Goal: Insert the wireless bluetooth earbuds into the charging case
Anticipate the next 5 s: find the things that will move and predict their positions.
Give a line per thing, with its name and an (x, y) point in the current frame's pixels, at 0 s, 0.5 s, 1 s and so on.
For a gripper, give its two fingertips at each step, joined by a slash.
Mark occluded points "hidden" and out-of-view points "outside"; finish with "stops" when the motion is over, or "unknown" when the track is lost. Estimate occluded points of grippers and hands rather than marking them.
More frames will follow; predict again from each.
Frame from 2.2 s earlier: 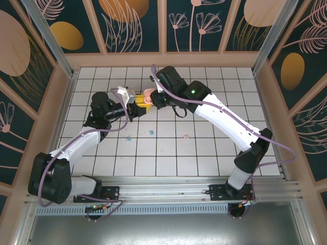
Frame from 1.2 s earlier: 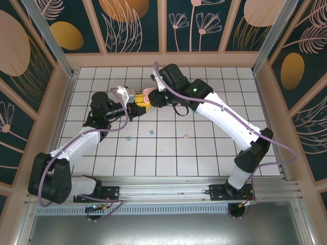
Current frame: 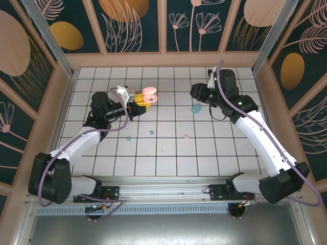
robot's right gripper: (192, 90)/(197, 91) (189, 125)/(192, 126) (189, 128)/(192, 129) (188, 133)/(190, 133) (189, 134)/(190, 134) (187, 135)/(188, 135) (188, 138)/(189, 139) (190, 133)/(191, 133) (189, 134)/(189, 134) (185, 141)/(185, 141) (185, 135)/(185, 135)

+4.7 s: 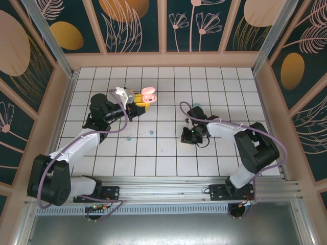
robot's right gripper: (183, 141)/(184, 142) (185, 130)/(187, 132) (183, 134)/(185, 136) (183, 135)/(185, 137) (182, 137)/(185, 139) (180, 135)/(183, 137) (180, 136)/(183, 137) (179, 134)/(182, 136) (179, 134)/(181, 135) (180, 127)/(180, 127) (180, 114)/(180, 114)

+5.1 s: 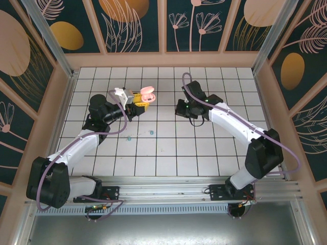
pink earbud 2: hidden (173, 100) (153, 96) hidden hidden hidden hidden hidden (151, 101) hidden hidden
robot's right gripper: (179, 112)/(179, 112) (176, 100)/(176, 100) (156, 98)/(156, 98) (151, 98)/(151, 98) (148, 100)/(148, 100) (147, 99)/(147, 99) (144, 101)/(148, 100) (143, 100)/(148, 98) (156, 76)/(160, 76) (151, 92)/(154, 91) (163, 87)/(171, 89)

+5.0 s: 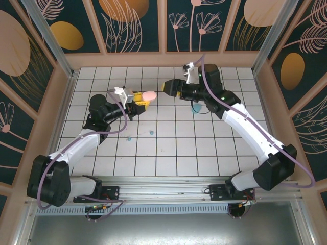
pink charging case: (149, 96) (149, 94) (149, 93) (148, 93) (155, 85) (158, 99) (160, 102) (161, 102) hidden (161, 102) (161, 102)
robot's left gripper: (146, 97)/(149, 101) (147, 94)/(149, 99) (146, 94)/(148, 98) (146, 93)/(148, 97) (135, 84)/(147, 95) (127, 87)/(141, 96) (128, 89)/(141, 98) (146, 87)/(156, 93) (176, 90)/(186, 95) (193, 100)/(204, 106) (191, 106)/(200, 112)
robot's right gripper: (163, 87)/(171, 90) (153, 90)/(159, 93) (151, 87)/(152, 88) (148, 90)/(150, 93) (154, 85)/(155, 87) (158, 98)/(160, 100) (159, 99)/(165, 101) (182, 88)/(191, 91) (214, 103)/(222, 109) (220, 104)/(227, 111) (220, 103)/(228, 109)

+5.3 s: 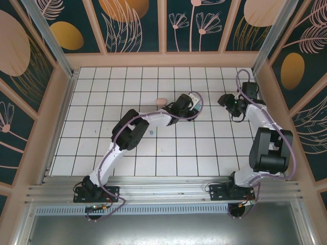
blue charging case: (196, 108) (191, 112) (181, 105) (172, 101) (166, 100) (162, 100) (161, 94) (159, 90) (157, 91) stops
robot's left gripper: (190, 107)/(196, 112) (186, 113)/(190, 117) (176, 100)/(179, 105) (169, 101)/(172, 106) (164, 99)/(167, 104) (161, 99)/(164, 105) (147, 91)/(154, 101) (150, 87)/(156, 99) (152, 86)/(157, 97) (153, 88)/(156, 95) (154, 90)/(156, 94)
robot's right gripper: (220, 102)/(227, 108) (210, 102)/(217, 108) (185, 93)/(192, 98) (170, 94)/(177, 98) (168, 96)/(171, 98) (165, 97)/(166, 99) (163, 92)/(164, 93) (161, 87)/(162, 89) (159, 88)/(159, 90) (158, 87)/(159, 89) (159, 83)/(163, 90)

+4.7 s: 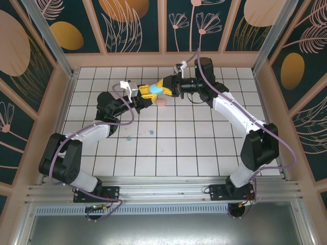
blue charging case: (156, 89) (156, 89) (156, 94) (156, 96) (157, 96) (157, 95) (156, 94) (156, 93) (153, 93) (150, 95) (147, 97)
robot's left gripper: (154, 89)/(156, 94) (153, 90)/(155, 95) (153, 96)/(155, 100) (153, 97)/(155, 102) (154, 97)/(155, 102) (154, 97)/(155, 102) (153, 97)/(155, 101) (153, 97)/(155, 102) (150, 96)/(152, 101) (146, 99)/(148, 103) (143, 101)/(145, 106)
robot's right gripper: (158, 87)/(159, 89) (171, 75)/(175, 82) (160, 93)/(168, 86) (158, 97)/(167, 88) (158, 101)/(166, 91) (157, 104)/(165, 93) (159, 97)/(167, 87) (162, 89)/(171, 82) (182, 74)/(191, 74) (166, 107)/(172, 109) (152, 118)/(155, 118)

